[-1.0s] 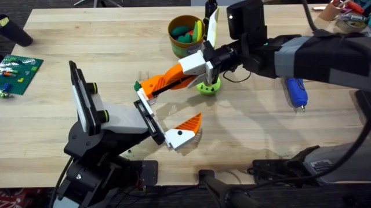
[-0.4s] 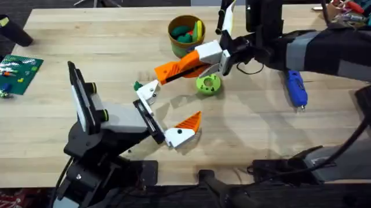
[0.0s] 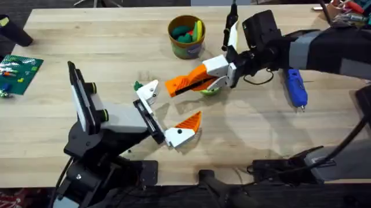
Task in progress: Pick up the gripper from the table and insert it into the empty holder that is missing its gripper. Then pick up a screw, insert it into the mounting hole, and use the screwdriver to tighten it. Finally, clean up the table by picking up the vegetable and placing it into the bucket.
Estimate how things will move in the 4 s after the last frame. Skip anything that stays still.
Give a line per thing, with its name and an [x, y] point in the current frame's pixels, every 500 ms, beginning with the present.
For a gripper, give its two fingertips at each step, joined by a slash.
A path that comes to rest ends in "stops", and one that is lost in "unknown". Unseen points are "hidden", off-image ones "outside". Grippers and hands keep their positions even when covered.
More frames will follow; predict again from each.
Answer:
orange gripper finger piece: [179, 85] [170, 92] [163, 90] [161, 91] [159, 92] stops
robot's right gripper: [190, 82]/[190, 82] [182, 89]/[182, 89] [174, 88]/[174, 88] [172, 89]/[172, 89] [167, 90]/[167, 90] [166, 89]/[166, 89] [164, 88]/[164, 88] [164, 87]/[164, 88] [159, 91]/[162, 96]

